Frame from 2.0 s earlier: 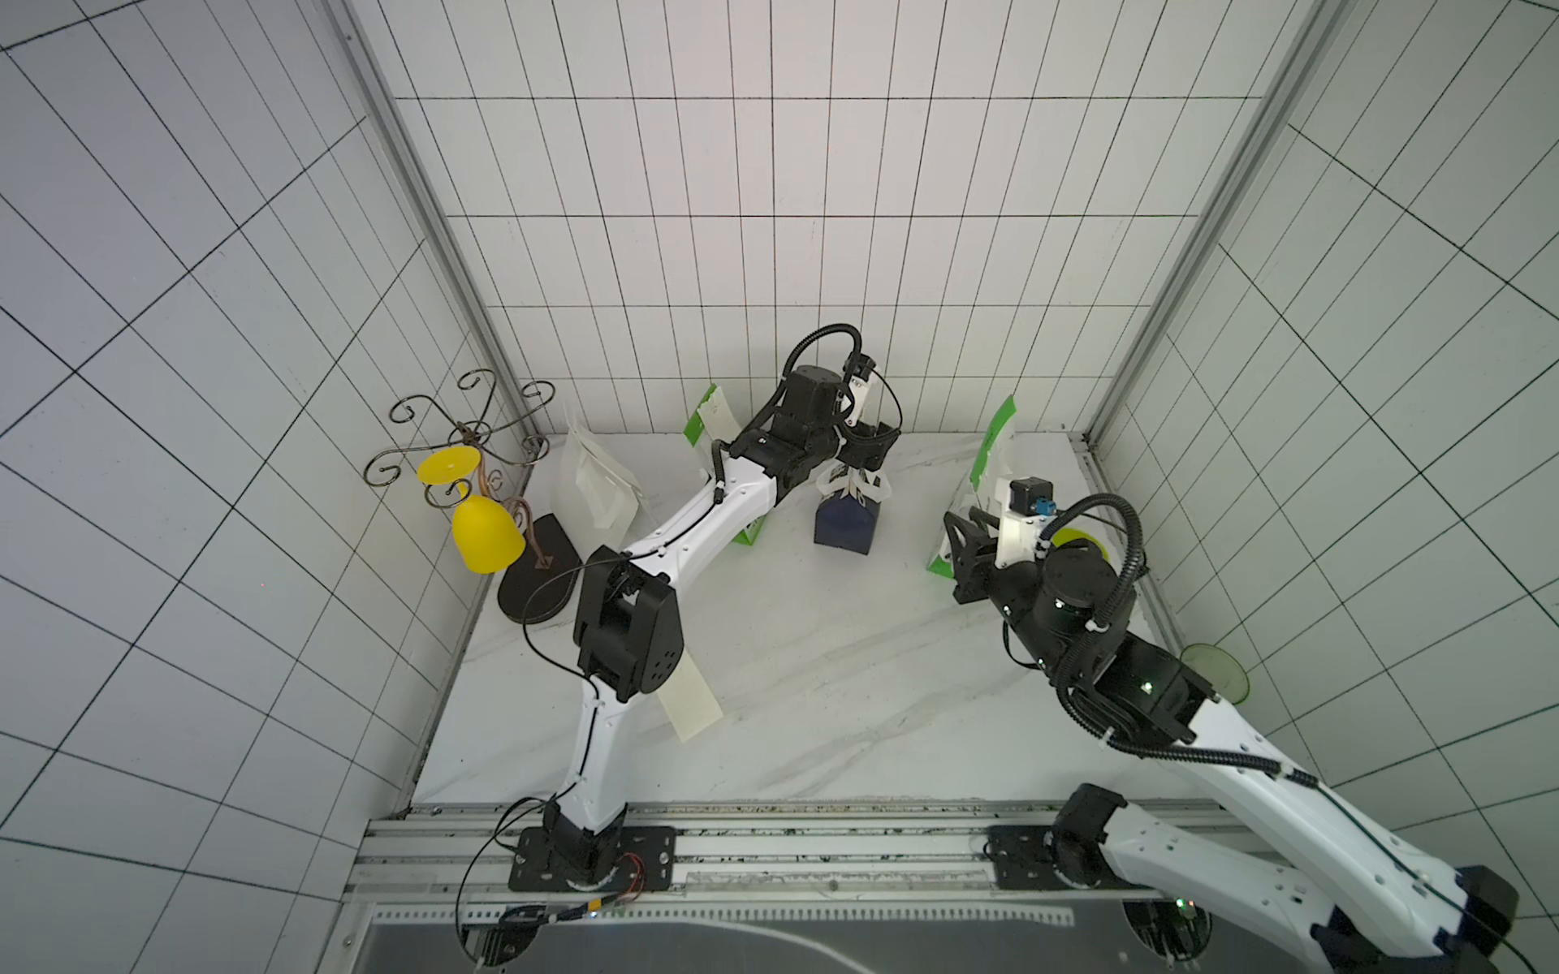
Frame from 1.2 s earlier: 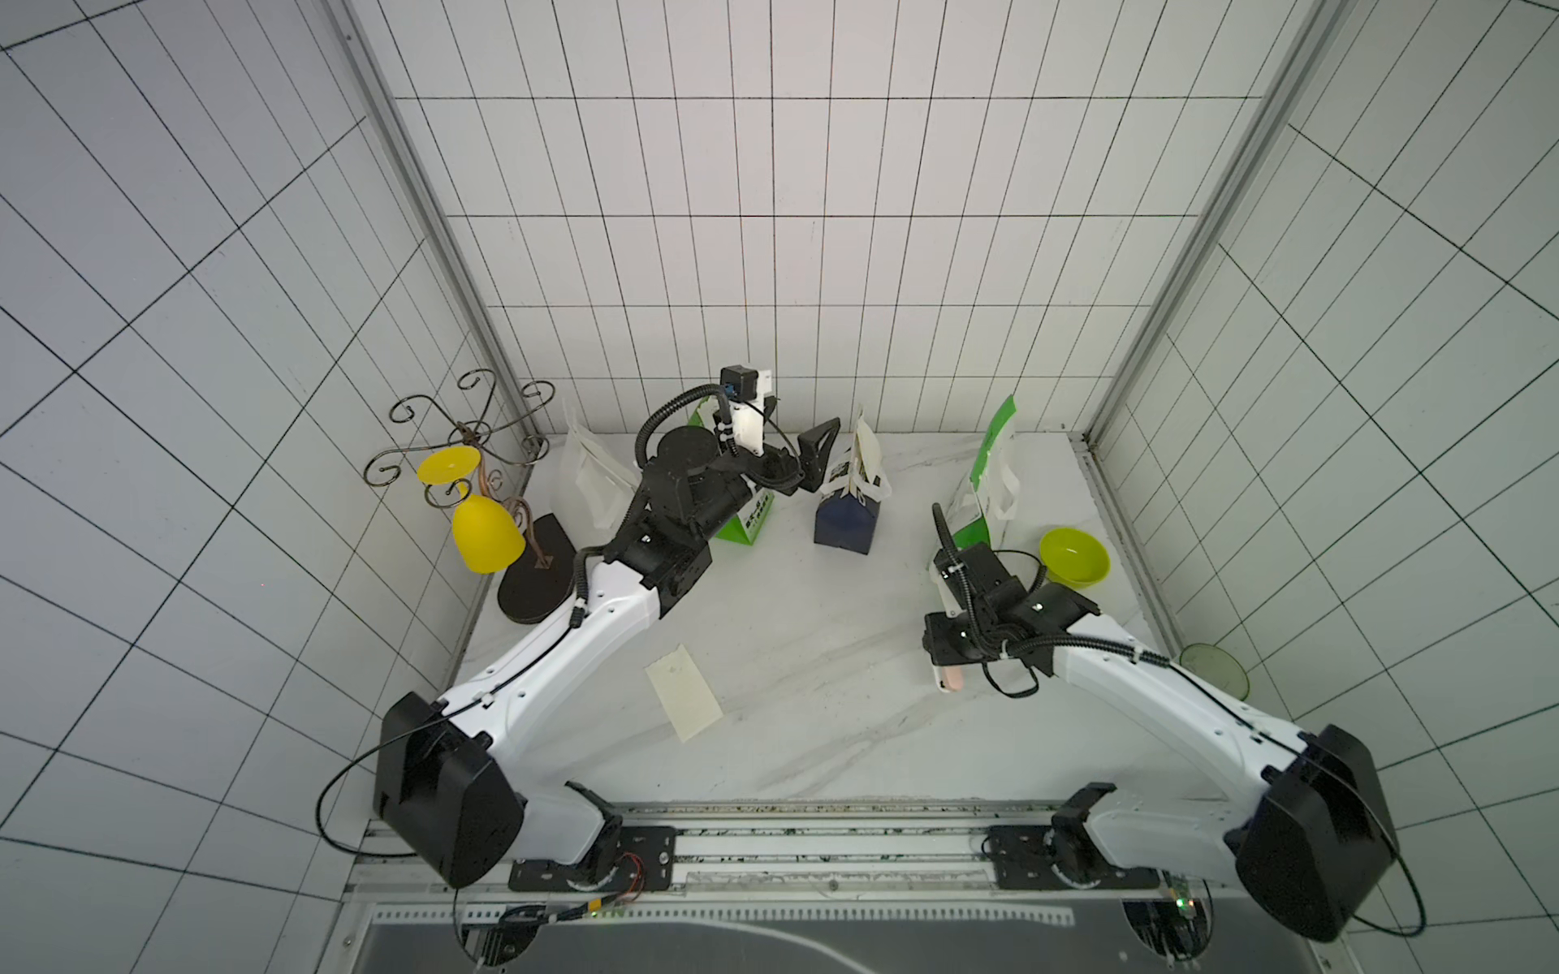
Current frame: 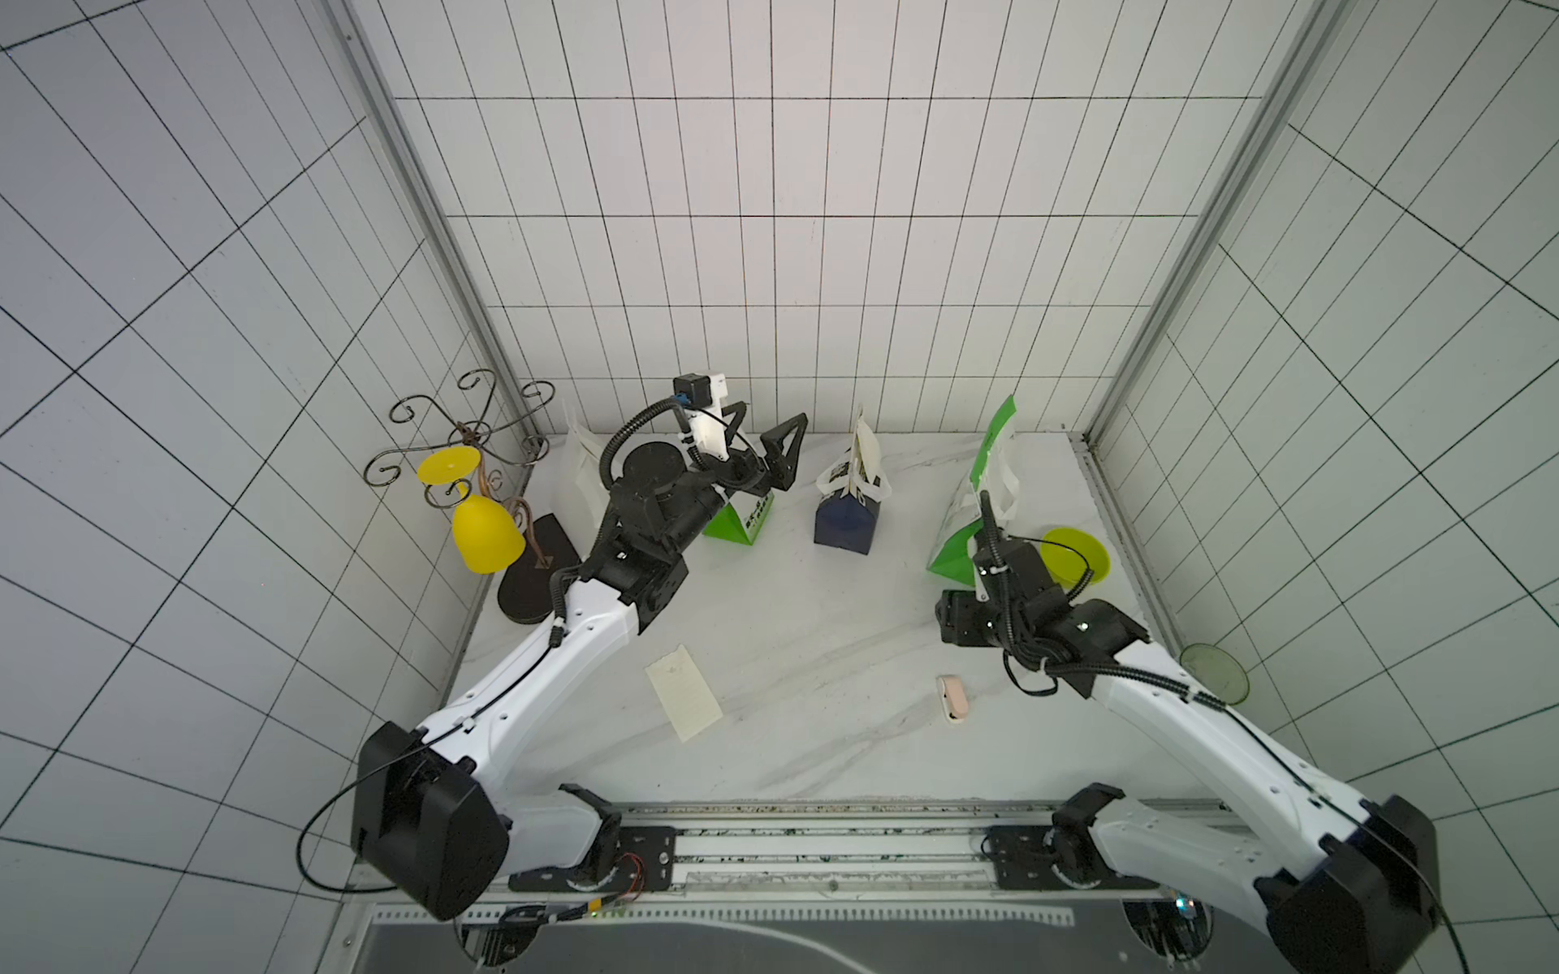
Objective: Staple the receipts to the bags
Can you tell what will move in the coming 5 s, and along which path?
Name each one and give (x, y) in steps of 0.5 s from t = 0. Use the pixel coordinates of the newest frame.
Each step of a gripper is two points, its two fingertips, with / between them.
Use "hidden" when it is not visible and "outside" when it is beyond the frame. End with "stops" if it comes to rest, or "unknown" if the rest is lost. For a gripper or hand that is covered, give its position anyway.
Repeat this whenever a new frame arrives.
white and green printed bag: (977, 514) (977, 514) (974, 514) (960, 492) (1009, 472) (972, 528) (935, 584) (889, 609) (848, 617) (852, 628) (860, 633)
robot's left gripper: (745, 407)/(803, 418) (744, 433)/(798, 445) (732, 445)/(787, 462) (728, 451)/(784, 470) (717, 462)/(774, 483) (707, 464)/(765, 484) (705, 464)/(763, 485) (704, 465)/(762, 483) (705, 493)/(762, 510) (707, 512)/(763, 530) (768, 553)/(820, 582)
robot's right gripper: (939, 610)/(982, 611) (994, 431)/(1041, 446) (970, 450)/(1003, 458) (1016, 444)/(1018, 444) (1075, 432)/(1076, 433) (1026, 504)/(1028, 504) (980, 542)/(981, 542) (921, 552)/(923, 552) (872, 576)/(879, 575) (832, 583)/(873, 575) (861, 573)/(906, 563)

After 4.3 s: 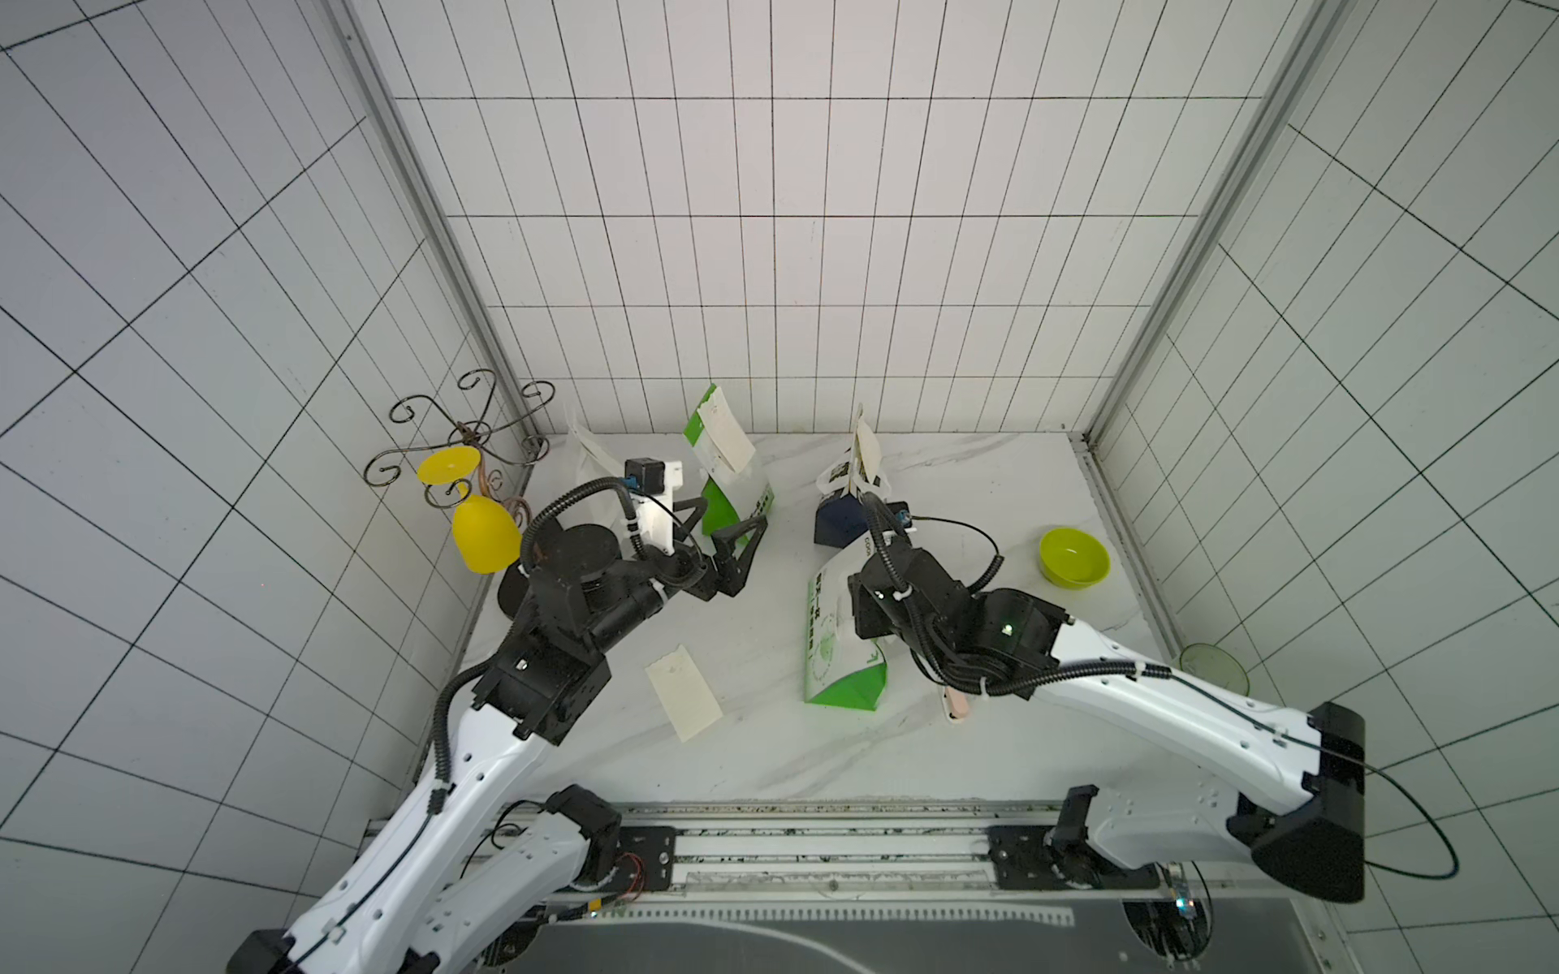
white and green printed bag: (848, 626) (857, 632) (860, 632) (861, 628) (852, 619) (865, 577) (865, 575) (867, 586) (857, 574) (848, 559) (843, 553)
robot's left gripper: (707, 502)/(763, 520) (725, 527)/(779, 548) (815, 553)/(866, 581) (860, 572)/(868, 577) (855, 581)/(856, 583) (876, 553)/(877, 555) (872, 546)/(883, 578) (882, 546)/(883, 548) (868, 510)/(882, 542) (862, 478)/(880, 516) (770, 430)/(818, 470)
robot's right gripper: (850, 583)/(879, 579) (838, 572)/(883, 563) (895, 578)/(938, 568) (939, 585)/(981, 577) (961, 595)/(1001, 587) (960, 610)/(999, 600) (961, 613)/(999, 604) (959, 614)/(998, 604) (956, 614)/(995, 605) (947, 617)/(987, 607) (851, 659)/(884, 633)

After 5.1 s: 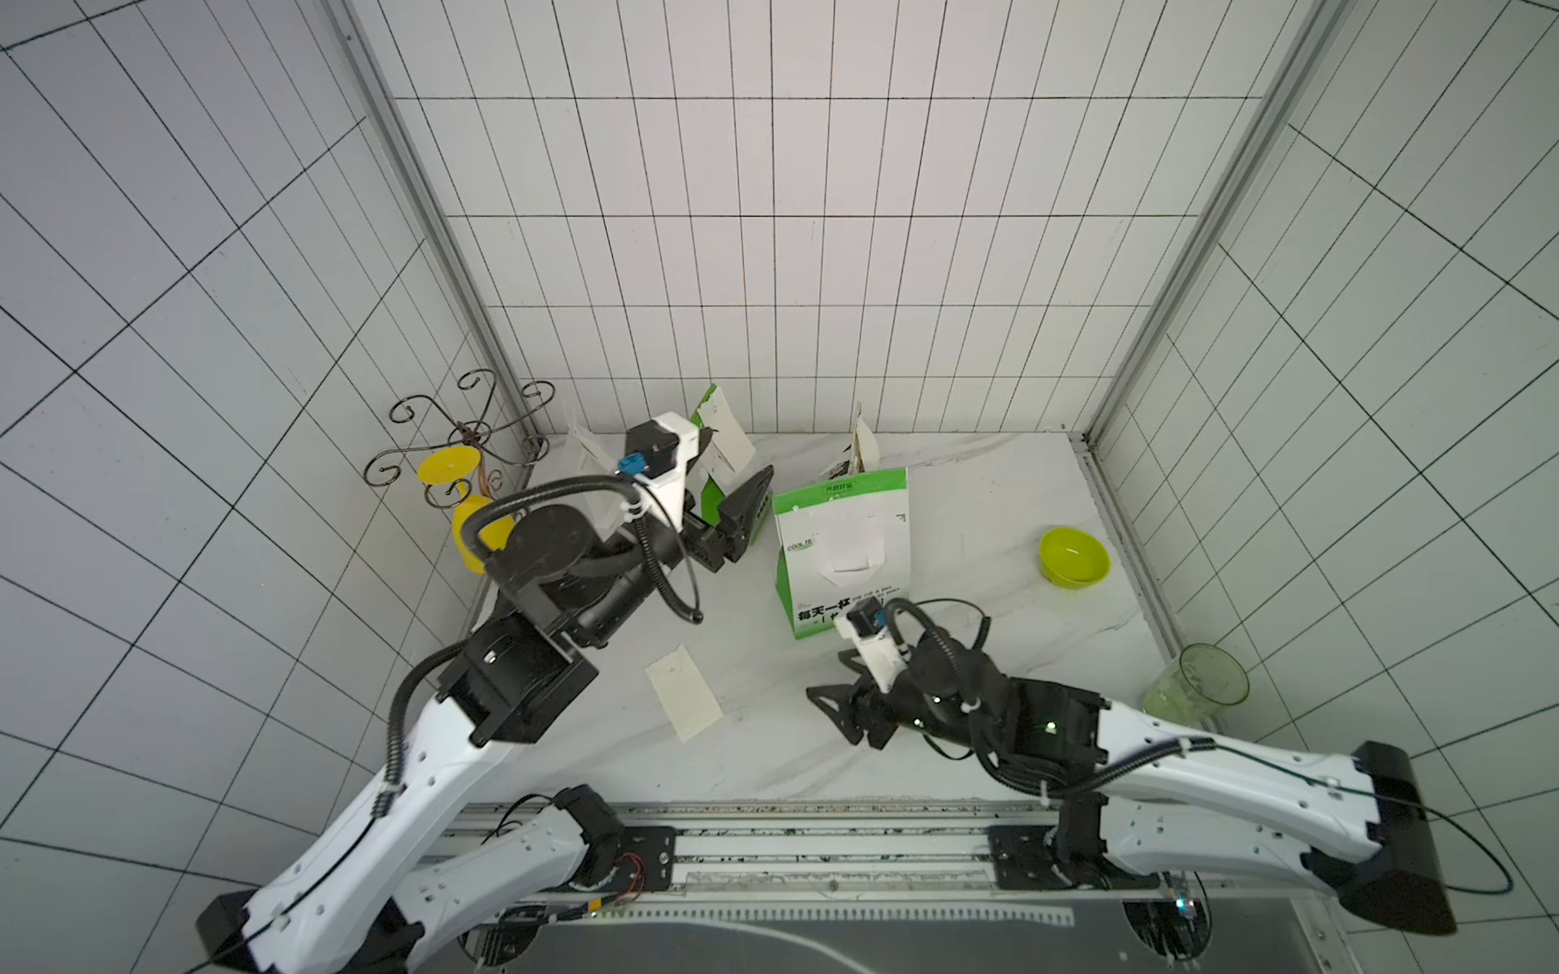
cream paper receipt: (685, 694) (685, 694) (685, 696) (695, 692) (738, 673) (822, 654) (851, 651) (850, 658) (853, 654) (862, 640) (899, 562)
robot's left gripper: (712, 434)/(769, 468) (592, 455)/(655, 482) (615, 472)/(673, 503) (611, 474)/(669, 505) (646, 489)/(701, 522) (780, 580)/(809, 619) (828, 627)/(831, 632) (830, 627)/(831, 629) (833, 650)/(834, 652) (799, 576)/(824, 610) (764, 472)/(797, 490)
robot's right gripper: (807, 696)/(837, 663) (699, 728)/(724, 694) (677, 667)/(704, 640) (673, 671)/(674, 670) (712, 640)/(712, 639) (840, 619)/(842, 617) (861, 615)/(862, 614) (853, 647)/(872, 614) (858, 659)/(864, 632) (876, 612)/(877, 611) (907, 534)/(908, 534)

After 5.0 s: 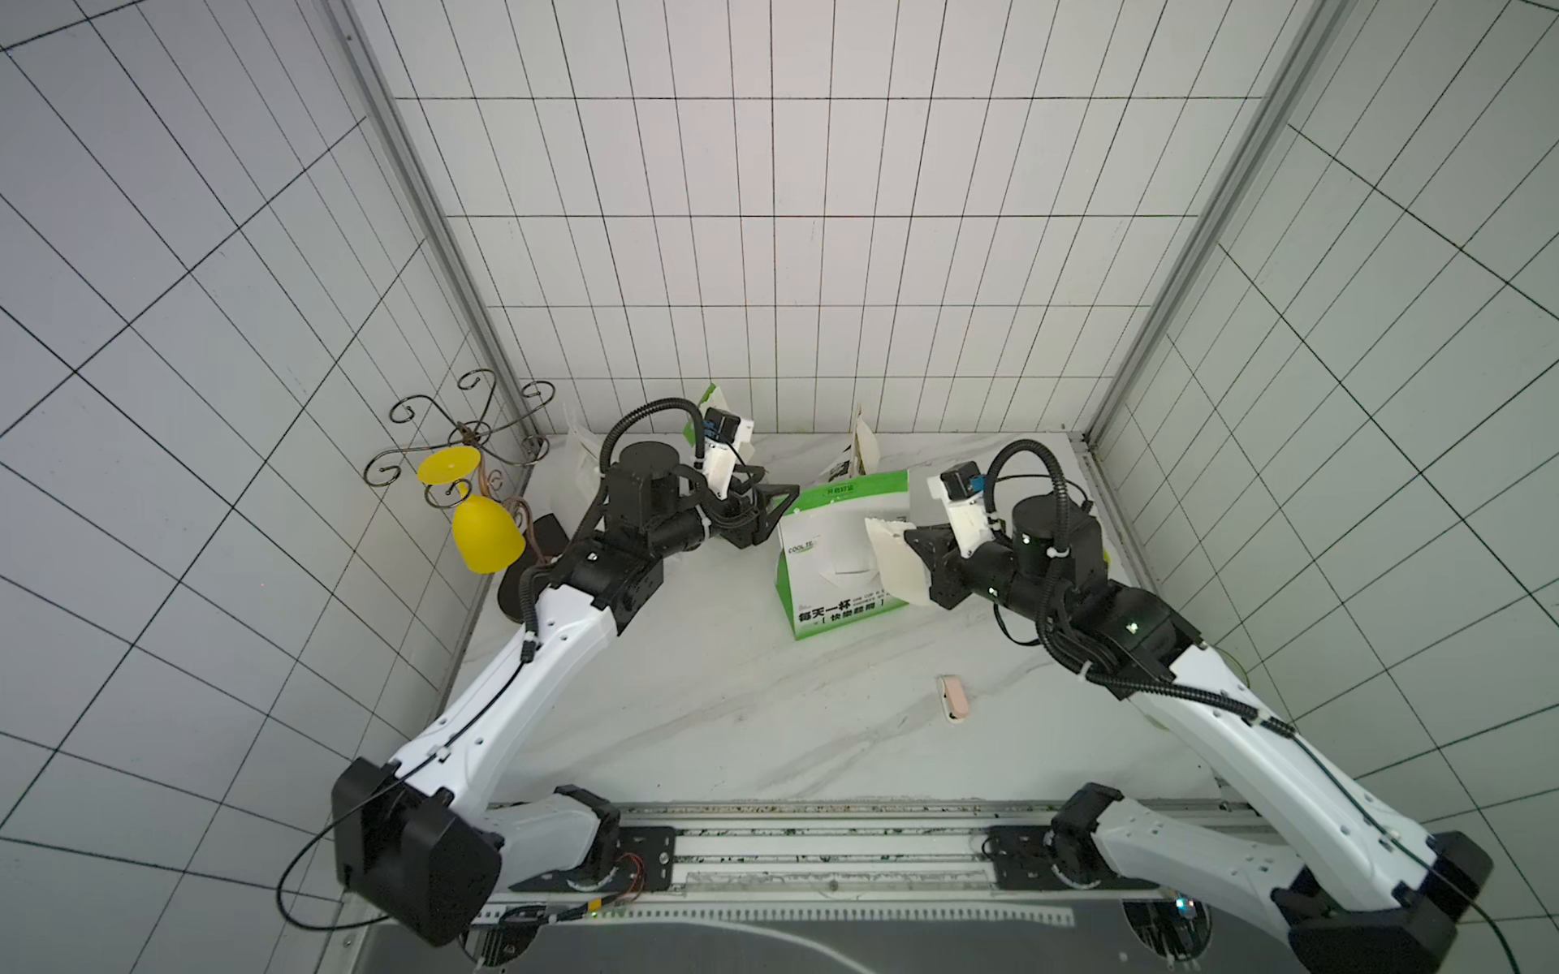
cream paper receipt: (899, 562) (887, 543) (879, 543) stops
robot's left gripper: (764, 472)/(797, 490) (782, 448)/(813, 469) (823, 442)/(848, 465) (841, 471)/(857, 490) (837, 483)/(849, 500) (848, 495)/(853, 503) (850, 496)/(855, 503) (847, 491)/(856, 504) (847, 491)/(856, 505) (848, 492)/(858, 506) (855, 500)/(856, 501)
robot's right gripper: (907, 534)/(908, 533) (888, 519)/(888, 519) (888, 512)/(889, 511) (889, 499)/(889, 498) (887, 496)/(888, 495) (883, 497)/(884, 497) (882, 490)/(883, 489) (884, 485)/(885, 484) (887, 496)/(888, 496) (881, 500)/(882, 499) (877, 499)/(893, 493)

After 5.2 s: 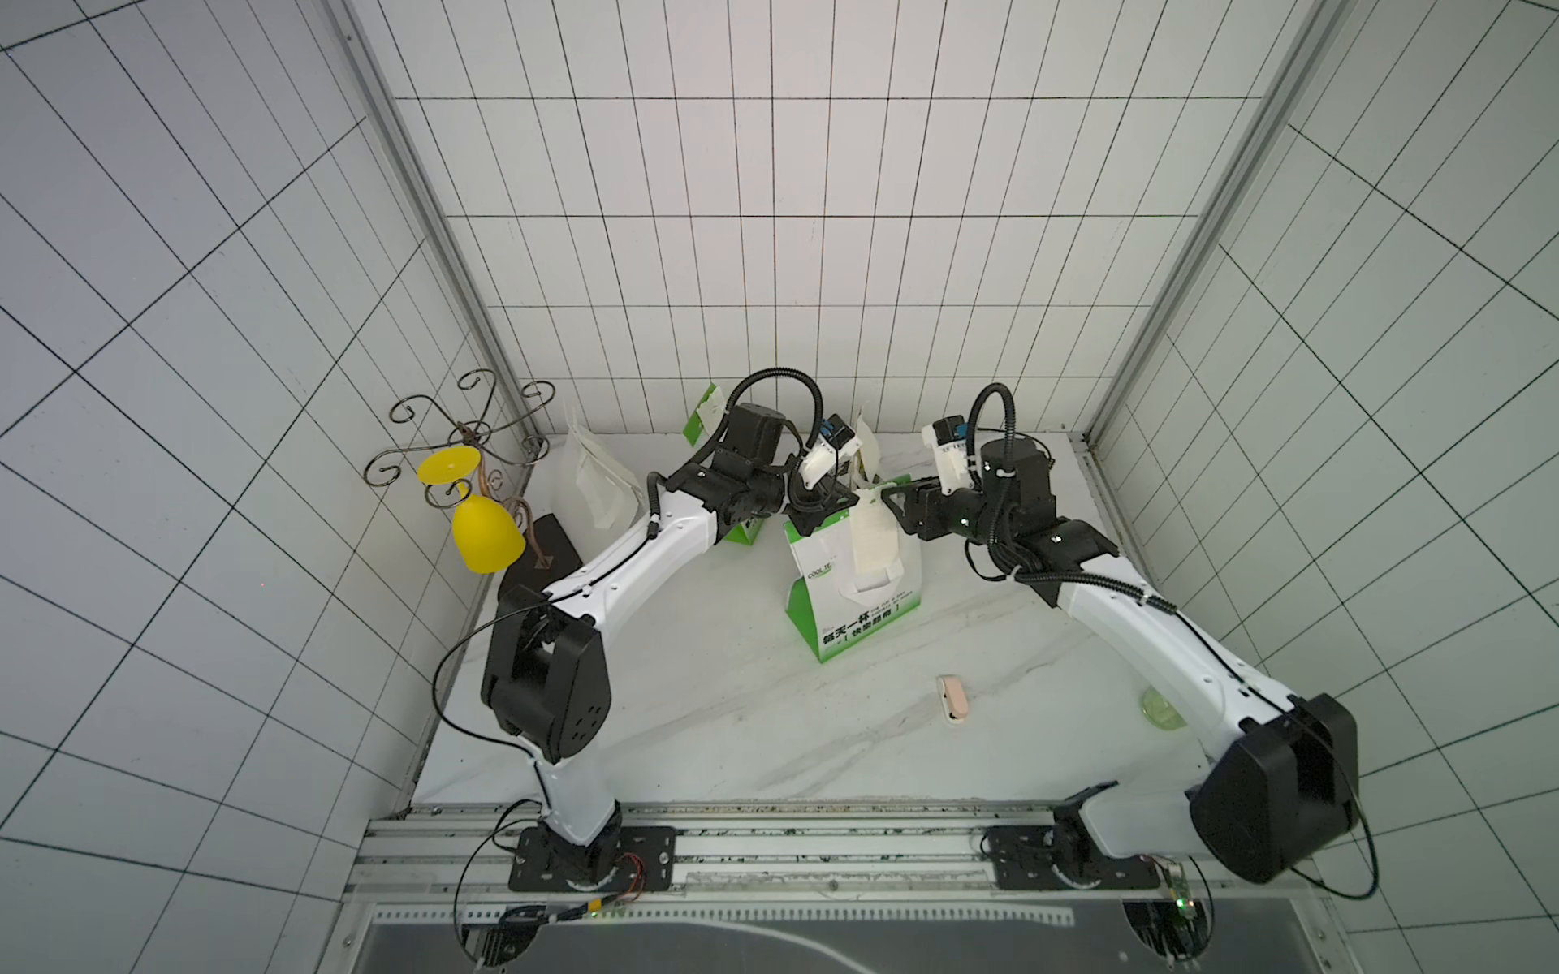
white and green printed bag: (855, 575) (850, 590) (846, 605) stops
cream paper receipt: (872, 536) (867, 550) (863, 564) (860, 572) stops
small pink stapler: (952, 696) (952, 696) (952, 696) (952, 696) (949, 695) (940, 663) (918, 563) (893, 514) (875, 497) (871, 503) (867, 510)
robot's left gripper: (857, 501)/(858, 502) (834, 518)/(836, 519) (845, 546)/(847, 547) stops
robot's right gripper: (884, 493)/(912, 486) (931, 536)/(965, 534) (924, 654)/(961, 656) (936, 700)/(965, 699) (935, 684)/(949, 684) (927, 655)/(942, 655) (919, 541)/(933, 538) (896, 489)/(908, 482) (859, 496)/(871, 490) (856, 499)/(868, 493) (854, 508)/(866, 502)

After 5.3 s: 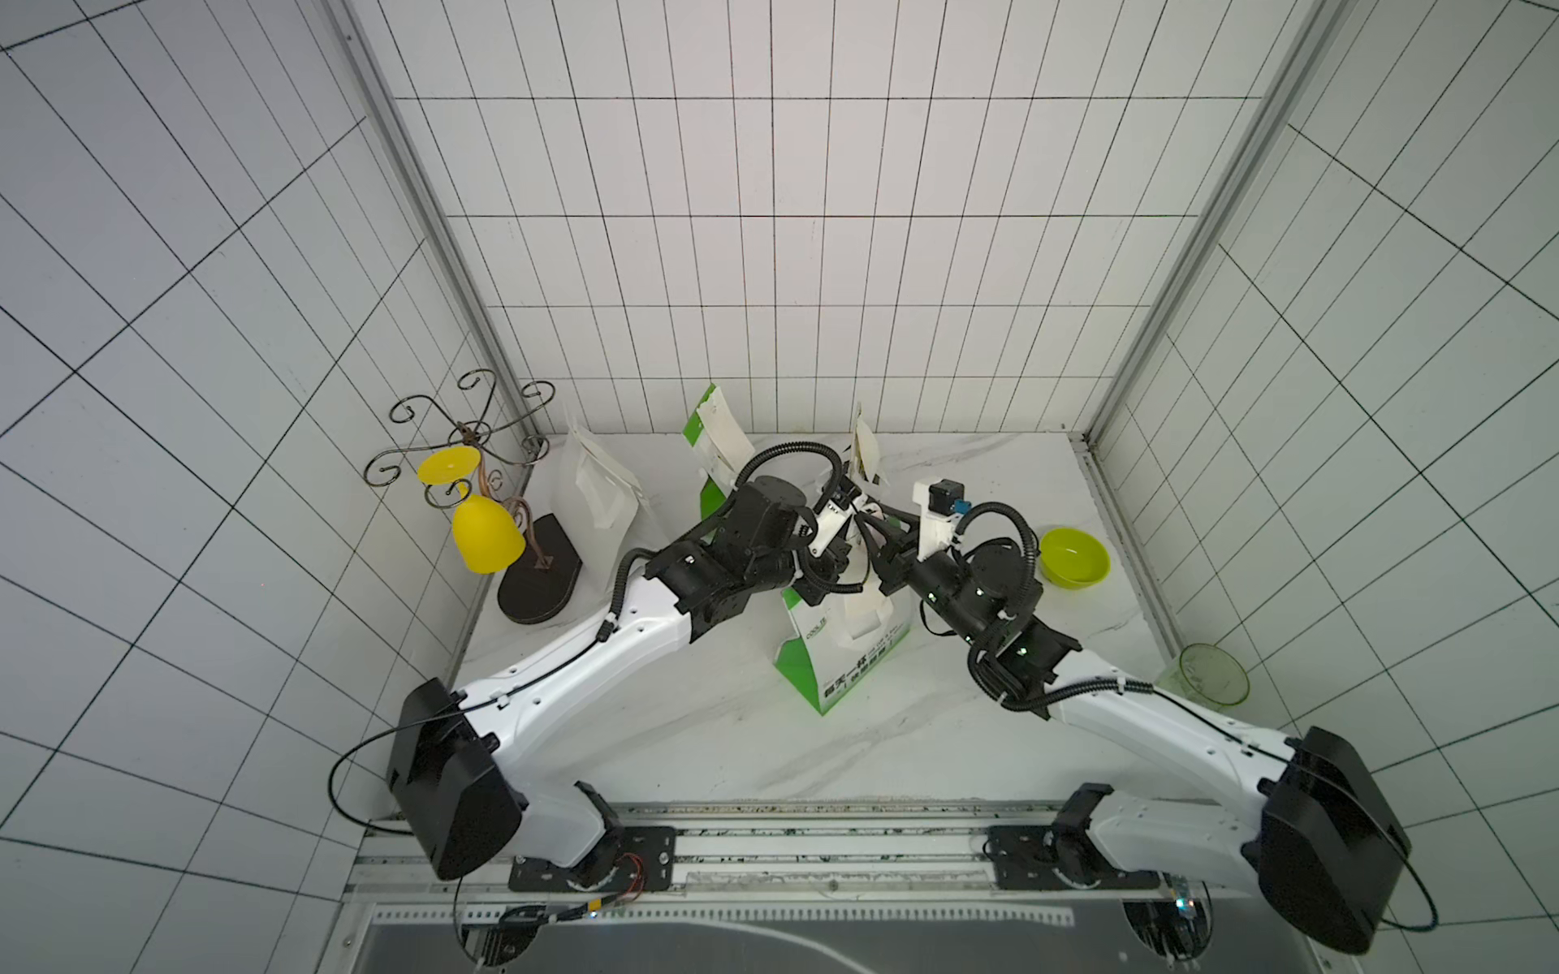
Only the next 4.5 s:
white and green printed bag: (843, 616) (840, 621) (839, 626) (833, 638) (823, 653) (822, 653) (824, 656) (826, 657) (827, 653) (832, 640)
cream paper receipt: (857, 580) (854, 585) (852, 592) (848, 604) (835, 618) (832, 625) (831, 634) (834, 637) (836, 633) (840, 621)
small pink stapler: (865, 514) (868, 521) (870, 533) (861, 556) (855, 575) (848, 582) (851, 590) (852, 592) (849, 583) (858, 574)
robot's left gripper: (845, 549)/(847, 550) (845, 553)/(847, 555) (845, 554)/(846, 556) (830, 564)/(831, 566) (826, 577)/(827, 580) stops
robot's right gripper: (858, 514)/(871, 508) (865, 520)/(878, 515) (862, 533)/(888, 522) (881, 553)/(917, 530) (872, 592)/(900, 557) (859, 586)/(877, 543) (853, 608)/(859, 559) (842, 622)/(846, 574) (840, 604)/(841, 596) (838, 592)/(847, 548)

